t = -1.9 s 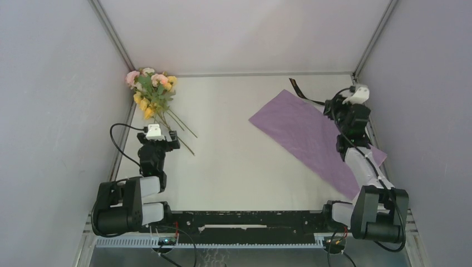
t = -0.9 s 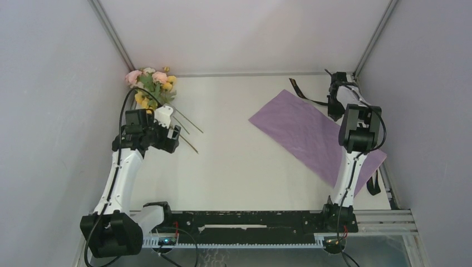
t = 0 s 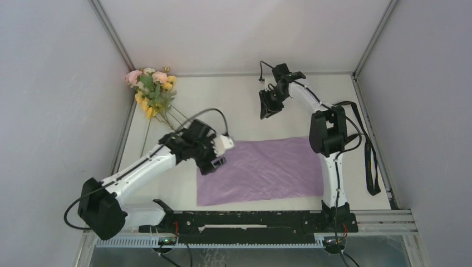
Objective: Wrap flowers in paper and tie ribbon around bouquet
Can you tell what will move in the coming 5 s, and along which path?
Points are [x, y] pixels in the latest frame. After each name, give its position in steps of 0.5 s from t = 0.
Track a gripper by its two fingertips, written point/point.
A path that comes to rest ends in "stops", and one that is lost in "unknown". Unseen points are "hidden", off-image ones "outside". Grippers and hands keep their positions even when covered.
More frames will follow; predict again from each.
pink and purple wrapping paper: [265, 171] [265, 170] [265, 165] [265, 156] [271, 127] [274, 109] [270, 116] [264, 125] [261, 131] stops
robot's left gripper: [209, 155]/[214, 170] [220, 184]/[215, 201] [218, 171]/[215, 187] [206, 147]/[209, 164] [198, 112]/[211, 126] [191, 111]/[206, 107] [207, 121]/[211, 117] [201, 120]/[201, 120] [205, 116]/[205, 116] [195, 106]/[210, 114] [139, 120]/[155, 123]
robot's right gripper: [262, 118]/[266, 117] [237, 133]/[243, 130] [238, 143]/[238, 143] [252, 120]/[252, 120] [266, 76]/[266, 76] [232, 111]/[232, 111] [217, 126]/[217, 126] [213, 135]/[222, 126] [287, 127]/[291, 127] [298, 137]/[300, 137] [286, 125]/[289, 126]

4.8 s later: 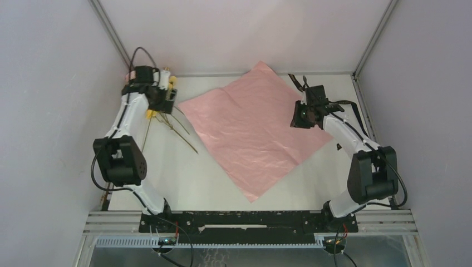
peach flower stem: [153, 106] [153, 106] [155, 110] [166, 90] [200, 106] [224, 111] [241, 108] [248, 106] stops
white flower stem: [164, 108] [164, 108] [166, 112] [164, 114] [163, 115] [163, 115] [163, 115] [163, 115] [156, 112] [143, 106] [152, 101]
yellow flower stem: [160, 103] [160, 103] [164, 107] [163, 108] [162, 108] [162, 108] [162, 108] [162, 108] [154, 107] [140, 107] [144, 107]
robot's left gripper: [153, 108]/[172, 112] [141, 131]/[157, 136] [148, 132]/[148, 132] [144, 106]/[144, 106] [197, 128]/[197, 128] [202, 131]/[208, 134] [169, 122]/[185, 118] [165, 127]/[176, 119] [164, 138]/[174, 131] [152, 133]/[152, 133] [164, 123]/[164, 123]
robot's right gripper: [292, 126]/[295, 126] [283, 129]/[287, 129] [282, 129]/[285, 129] [242, 132]/[247, 128] [201, 116]/[209, 118] [208, 111]/[208, 111] [251, 98]/[252, 98] [261, 116]/[269, 114] [250, 121]/[258, 119] [246, 118]/[255, 115] [236, 118]/[243, 114]

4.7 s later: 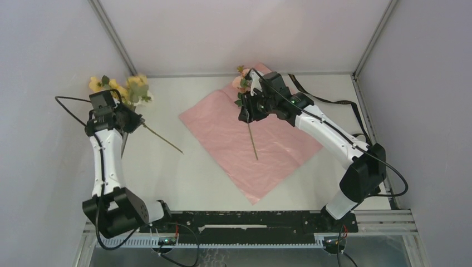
white flower stem: [137, 103] [165, 99] [193, 95] [215, 114] [228, 141] [233, 149] [234, 147] [249, 118] [265, 88] [257, 106] [257, 108]
yellow flower stem: [133, 106] [155, 107] [178, 108] [193, 125] [200, 142] [201, 145] [200, 144] [183, 130] [165, 110] [178, 89] [190, 80]
robot's left gripper: [143, 121]/[143, 121] [178, 126]/[178, 126] [186, 129]/[186, 129] [180, 138]/[180, 138] [185, 158]/[185, 158] [187, 160]/[187, 160] [189, 159]/[189, 159] [164, 144]/[164, 144] [155, 134]/[155, 134] [170, 120]/[170, 120] [192, 109]/[192, 109]
robot's right gripper: [239, 119]/[247, 115] [223, 131]/[230, 125] [200, 146]/[206, 139] [229, 115]/[238, 109] [261, 110]/[273, 107] [232, 168]/[243, 166] [222, 171]/[230, 171] [243, 150]/[243, 150] [256, 108]/[256, 108] [254, 119]/[268, 118] [189, 138]/[199, 130]

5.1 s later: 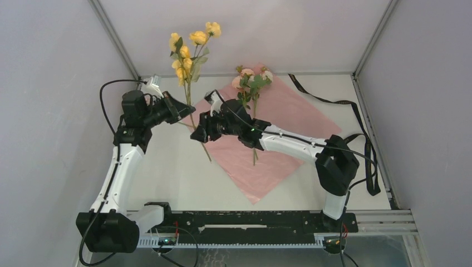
yellow flower stem: [192, 78] [260, 77] [278, 97] [278, 103] [277, 103] [277, 103] [277, 103] [277, 103] [277, 103] [277, 103] [270, 104]
pink flower stem: [167, 118] [167, 118] [167, 118] [168, 118] [163, 129] [164, 127] [191, 126] [223, 106] [254, 85] [254, 98] [250, 102]
robot's left gripper: [195, 109]/[195, 109] [163, 118]/[176, 106] [150, 119]/[163, 106] [150, 117]/[160, 108] [153, 117]/[153, 117] [154, 112]/[154, 112] [185, 110]/[185, 110] [193, 116]/[201, 111] [181, 127]/[195, 118] [181, 141]/[196, 132] [185, 142]/[199, 132]
robot's right gripper: [192, 136]/[199, 133] [244, 122]/[244, 122] [266, 124]/[274, 124] [268, 130]/[276, 130] [273, 126]/[281, 126] [242, 139]/[258, 133] [197, 155]/[208, 148] [211, 147]/[211, 147] [252, 101]/[259, 101] [263, 113]/[273, 113] [268, 116]/[268, 116]

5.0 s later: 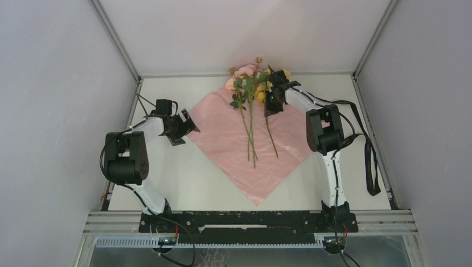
pink and purple wrapping paper: [256, 133] [250, 133] [250, 133] [250, 133] [250, 133] [249, 132] [249, 130] [250, 129] [250, 126] stops
peach flower stem: [242, 107] [233, 108] stops
white flower stem: [252, 111] [243, 111] stops
yellow flower stem: [269, 104] [254, 107] stops
robot's left gripper: [186, 142]/[199, 132] [187, 141]/[200, 130] [182, 138]/[197, 131] [221, 153]/[225, 173] [235, 159]/[233, 179] [234, 159]/[232, 178] [233, 157]/[233, 179] [240, 169]/[238, 191] [243, 173]/[243, 173] [241, 171]/[241, 171] [237, 166]/[237, 166]
robot's right gripper: [266, 115]/[266, 115] [248, 113]/[251, 113] [264, 110]/[274, 110] [276, 160]/[284, 161] [277, 177]/[286, 181] [264, 178]/[268, 180] [259, 173]/[259, 173] [261, 170]/[261, 170] [265, 168]/[266, 169] [280, 147]/[287, 148] [270, 152]/[272, 152]

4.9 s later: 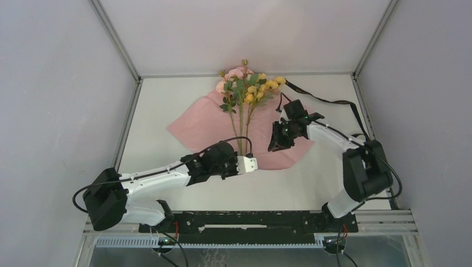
robot's left gripper: [238, 167]/[238, 167] [235, 157]/[235, 157] [236, 153]/[236, 153] [236, 152]/[236, 152] [233, 149]/[233, 149] [224, 144]/[226, 148] [231, 160]/[232, 164] [230, 158]/[230, 160] [228, 159]/[229, 161] [216, 163]/[217, 166] [217, 160]/[218, 163]
robot's right gripper: [270, 149]/[273, 150] [277, 163]/[278, 163] [275, 148]/[282, 149] [258, 149]/[265, 149] [262, 157]/[262, 157] [262, 156]/[262, 156] [262, 157]/[262, 157] [269, 146]/[271, 147] [260, 160]/[260, 160] [271, 165]/[271, 165] [271, 166]/[271, 166]

